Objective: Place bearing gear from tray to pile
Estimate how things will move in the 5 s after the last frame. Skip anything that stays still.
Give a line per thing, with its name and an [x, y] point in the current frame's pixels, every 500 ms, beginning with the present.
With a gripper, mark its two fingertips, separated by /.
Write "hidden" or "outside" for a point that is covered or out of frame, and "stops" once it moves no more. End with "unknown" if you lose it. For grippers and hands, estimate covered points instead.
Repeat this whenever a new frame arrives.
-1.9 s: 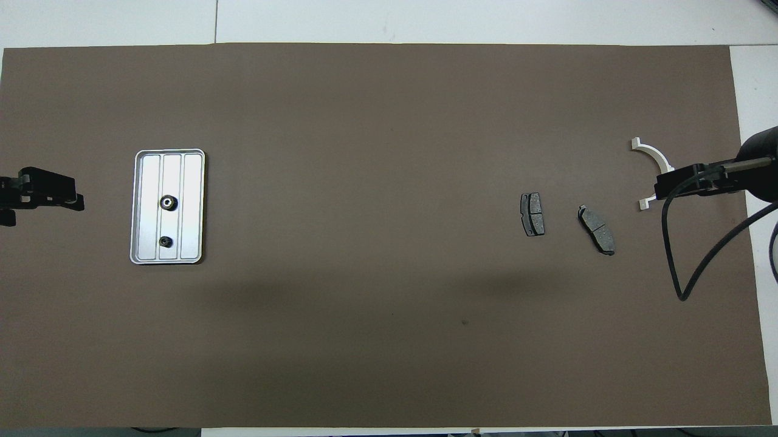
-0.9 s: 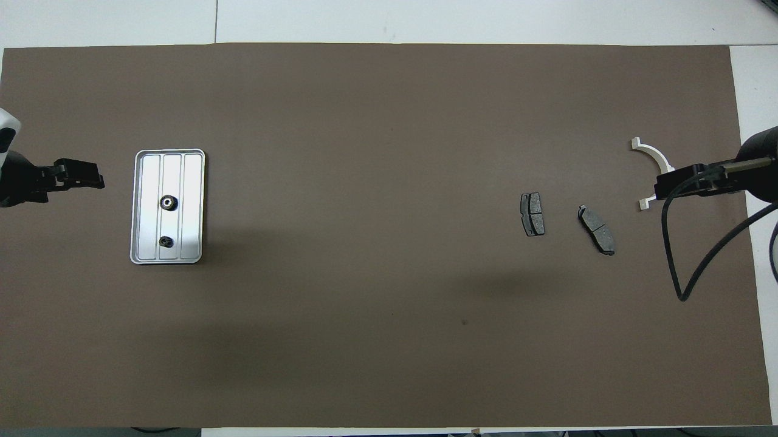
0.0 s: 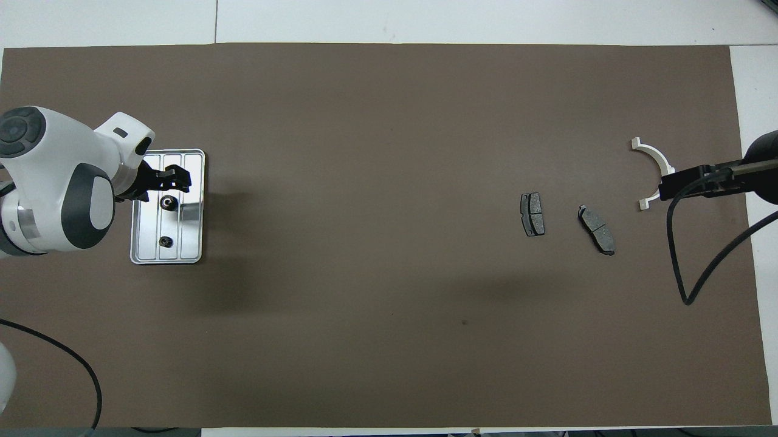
larger black bearing gear: [169, 203] [169, 203] [169, 203] [169, 203] hidden hidden hidden hidden hidden [353, 215] [353, 215]
robot's left gripper: [182, 185]/[142, 194] [179, 194]/[148, 201] [183, 202]/[153, 208] [177, 203]/[160, 206] [178, 186]/[163, 191] [307, 189]/[293, 197] [365, 210]/[353, 218] [359, 212]/[347, 221] [344, 202]/[308, 225] [219, 217]/[174, 230] [171, 230]/[135, 236]
robot's right gripper: [733, 185]/[665, 192] [732, 185]/[664, 192] [730, 185]/[662, 192] [731, 185]/[663, 192] [724, 185]/[655, 194] [721, 185]/[653, 194] [721, 185]/[653, 194] [720, 185]/[652, 194] [714, 187]/[646, 195] [585, 207]/[522, 196] [444, 215]/[398, 193]

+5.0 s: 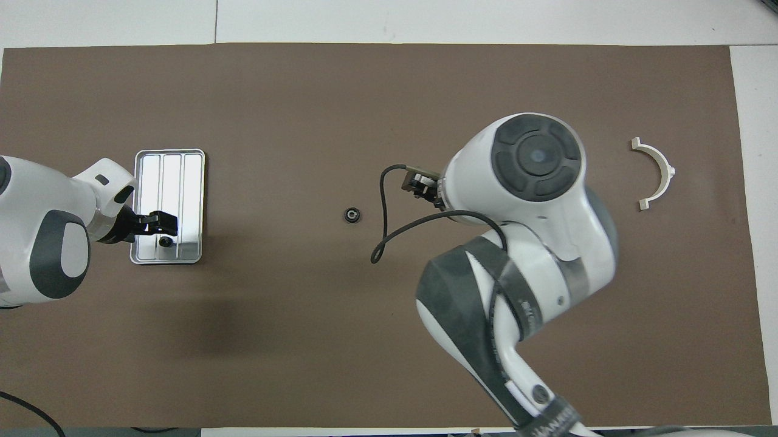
robot's left gripper: [171, 229]/[133, 235] [177, 237]/[147, 241] [178, 239]/[151, 243] [176, 240]/[156, 243] [176, 226]/[165, 229] [188, 213]/[176, 216] [192, 210]/[181, 215] [200, 207]/[189, 212] [283, 189]/[273, 196] [361, 211]/[352, 217] [358, 213]/[348, 219]
robot's right gripper: [452, 214]/[405, 193] [376, 222]/[337, 202] [372, 219]/[334, 203] [376, 215]/[338, 199] [370, 218]/[333, 200] [368, 219]/[336, 203] [357, 213]/[343, 206] [368, 210]/[354, 203] [470, 142]/[451, 140] [584, 111]/[566, 113] [586, 121]/[570, 123]

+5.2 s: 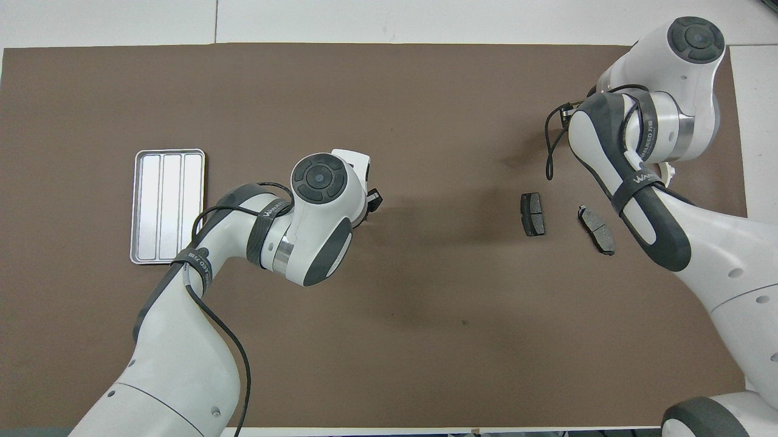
robot's left gripper: [360, 214]/[341, 225] [240, 179]/[195, 205] [115, 208]/[57, 233] [103, 197]/[46, 220] [95, 196]/[36, 215] [98, 199]/[36, 213] [95, 200]/[32, 214] stops
robot's right gripper: [583, 122]/[567, 125] [586, 124]/[571, 127] [579, 122]/[540, 128] [467, 163]/[421, 151] [381, 206]/[340, 187] [369, 210]/[331, 191] [374, 217]/[337, 199] [368, 216]/[341, 203] [359, 214]/[350, 209] [376, 207]/[366, 203] [508, 128]/[496, 127]

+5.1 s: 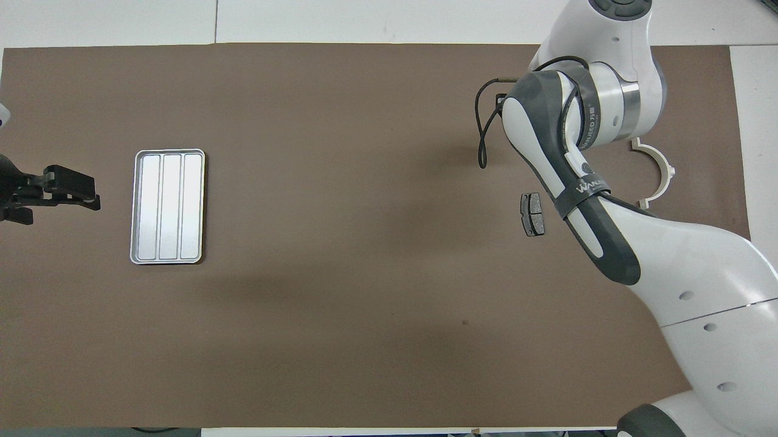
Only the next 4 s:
robot's right gripper: [523, 126]/[512, 125] [538, 130]/[528, 131] [541, 129]/[525, 130] [560, 118]/[519, 120] [589, 105]/[546, 105] [618, 104]/[570, 107] [698, 133]/[634, 138] [736, 213]/[666, 218] [738, 218]/[670, 222]

